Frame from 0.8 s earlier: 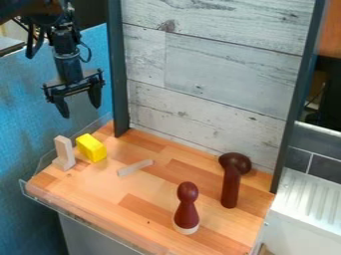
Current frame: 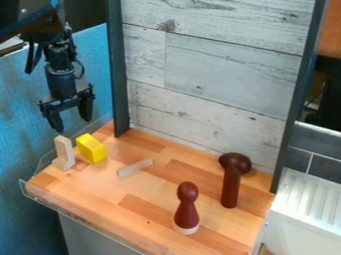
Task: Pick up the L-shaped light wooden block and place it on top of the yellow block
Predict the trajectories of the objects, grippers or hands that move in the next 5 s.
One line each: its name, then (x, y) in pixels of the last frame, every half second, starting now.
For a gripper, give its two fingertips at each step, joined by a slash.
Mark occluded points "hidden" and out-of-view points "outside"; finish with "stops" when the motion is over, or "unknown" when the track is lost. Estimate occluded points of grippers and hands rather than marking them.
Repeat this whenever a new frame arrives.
L-shaped light wooden block: (64, 154) (64, 154) (64, 154) (64, 154) (64, 149) (64, 145) (70, 135) (78, 127) (82, 130) (87, 132) (90, 134)
black robot gripper: (61, 132)/(88, 122) (55, 138)/(82, 128) (49, 144)/(75, 135) (45, 147)/(70, 139) (50, 142)/(69, 135) (55, 136)/(67, 131) (63, 126)/(74, 121) (71, 118)/(81, 113) (76, 121)/(86, 116) (80, 123)/(90, 118) (83, 125)/(93, 120)

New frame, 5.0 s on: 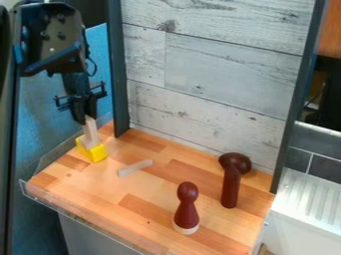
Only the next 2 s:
black robot gripper: (83, 125)/(93, 120) (85, 124)/(95, 119) (85, 126)/(101, 121) (85, 127)/(109, 120) (83, 124)/(110, 112)

